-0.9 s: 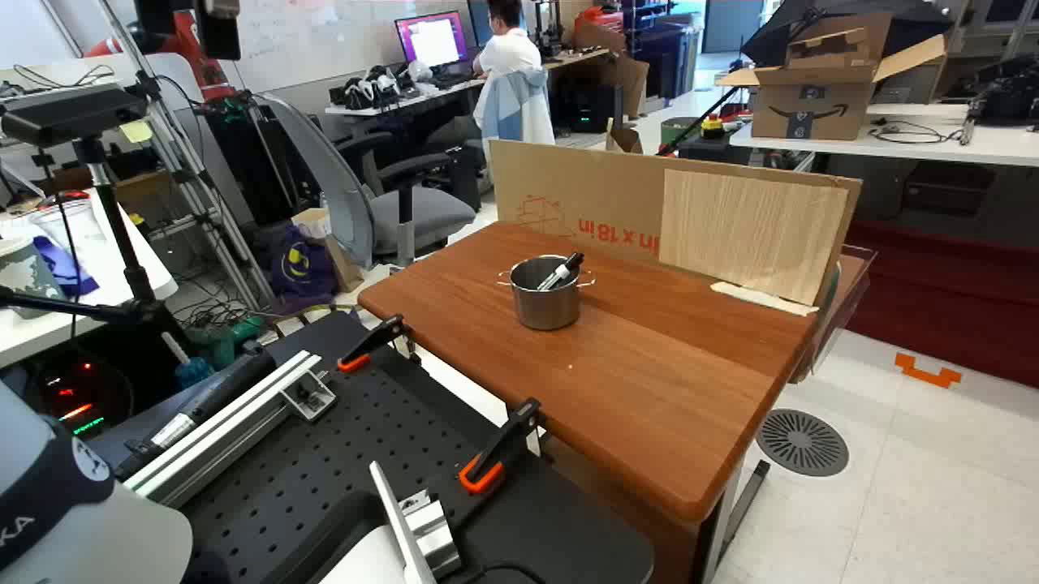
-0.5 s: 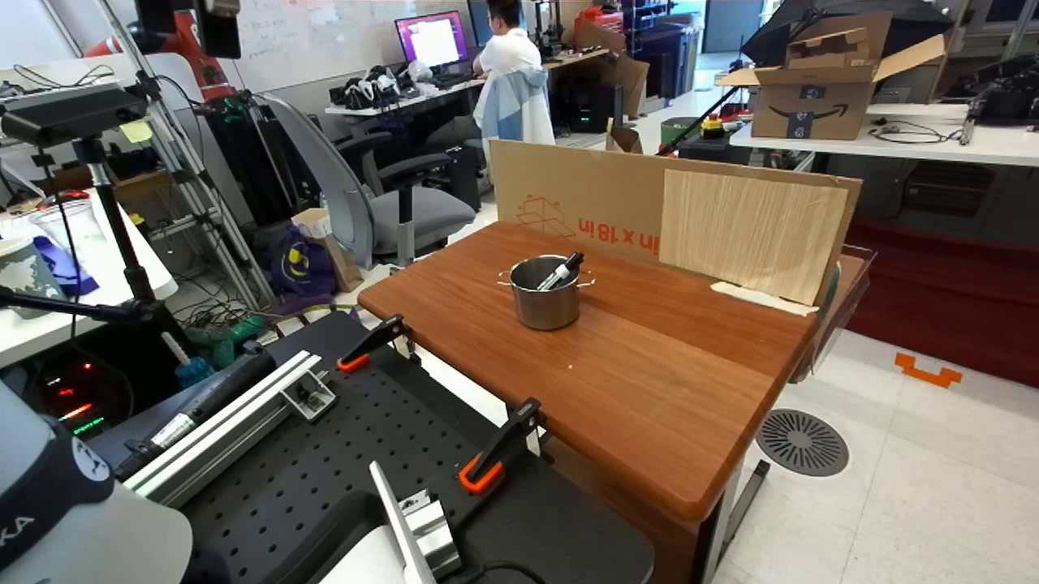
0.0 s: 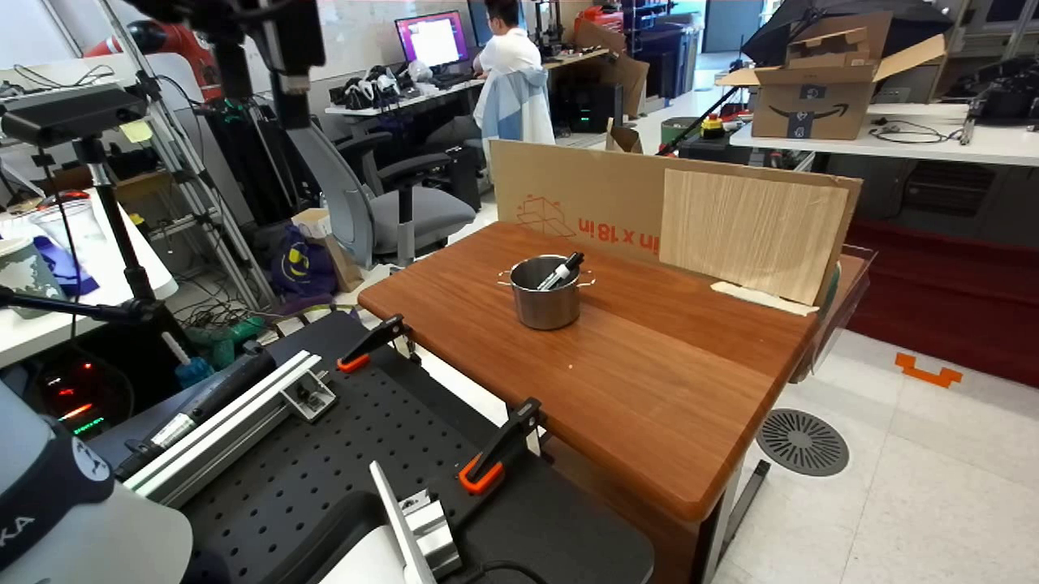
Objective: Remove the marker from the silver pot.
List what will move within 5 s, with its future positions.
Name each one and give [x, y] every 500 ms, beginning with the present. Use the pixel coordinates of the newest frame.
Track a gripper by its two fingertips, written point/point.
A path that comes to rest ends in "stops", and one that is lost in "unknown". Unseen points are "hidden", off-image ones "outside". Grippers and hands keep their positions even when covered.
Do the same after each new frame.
black and white marker: [554, 279] [554, 279] [554, 279] [554, 279] [554, 279] [554, 279] [554, 279] [554, 279] [556, 272] [568, 246] [598, 207]
gripper: [296, 129]/[244, 102] [486, 195]/[440, 163] [561, 201]/[523, 164] [561, 222]/[532, 181] [587, 244]/[563, 202] [589, 260]/[568, 221] [588, 269]/[569, 231] [582, 270]/[572, 251] [582, 262]/[578, 254] [597, 213]/[593, 205] [630, 151]/[630, 140]

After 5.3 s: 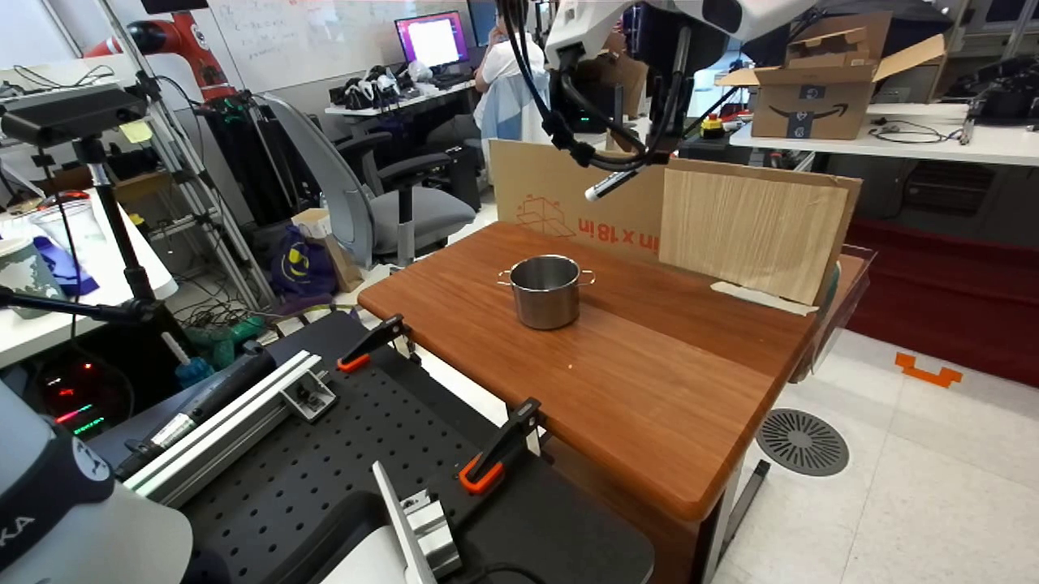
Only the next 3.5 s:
black and white marker: [619, 180] [627, 228] [637, 267] [651, 281] [654, 294] [653, 303] [653, 312] [658, 316]
gripper: [658, 163]/[659, 151] [660, 224]/[662, 212] [668, 267]/[672, 256] [682, 286]/[686, 276] [687, 310]/[691, 300] [690, 323]/[696, 309] [688, 338]/[703, 299] [691, 339]/[708, 295]

